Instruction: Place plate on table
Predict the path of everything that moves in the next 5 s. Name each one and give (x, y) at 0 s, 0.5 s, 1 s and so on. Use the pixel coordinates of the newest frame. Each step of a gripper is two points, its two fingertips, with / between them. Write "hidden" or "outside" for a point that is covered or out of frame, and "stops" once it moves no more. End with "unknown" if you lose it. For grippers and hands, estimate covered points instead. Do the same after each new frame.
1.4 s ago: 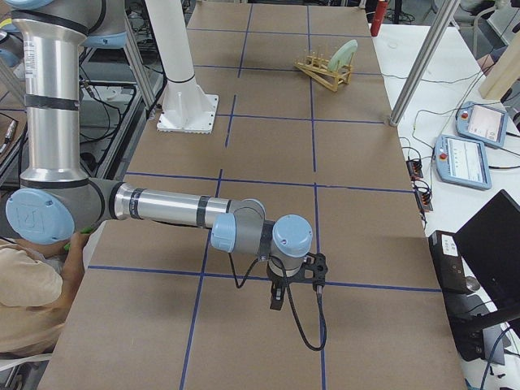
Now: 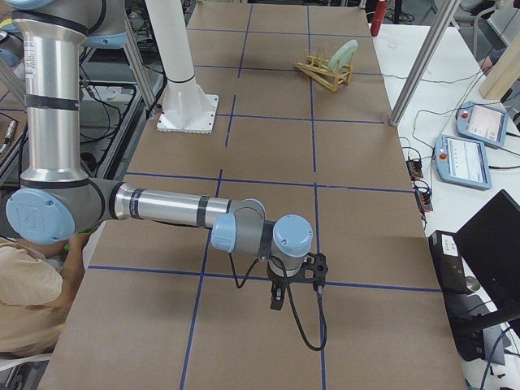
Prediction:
pale green plate: (342, 56) (342, 56) (342, 56) (342, 56) (342, 56) (342, 56) (342, 56) (345, 52) (345, 46) (321, 58) (296, 70)
right gripper: outside outside outside (336, 31)/(348, 21) (342, 40)/(355, 29) (346, 43)/(357, 34) (349, 42)/(358, 37) (354, 39)/(356, 36) (353, 32)/(355, 29) (331, 50)/(333, 47) (310, 68)/(311, 65)

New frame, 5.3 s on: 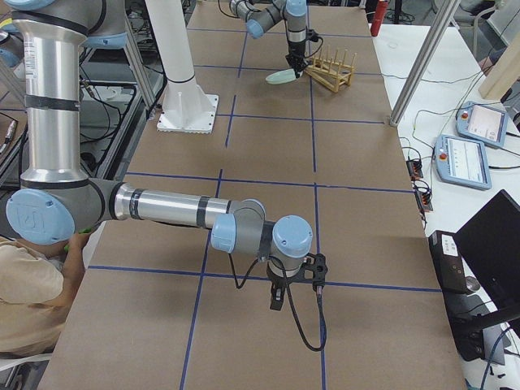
pale green plate: (283, 76) (272, 86) (266, 92) stops
right gripper: (297, 78)/(298, 75) (286, 92)/(288, 90) (289, 95)/(291, 92) (306, 84)/(310, 80) outside outside outside outside outside outside outside

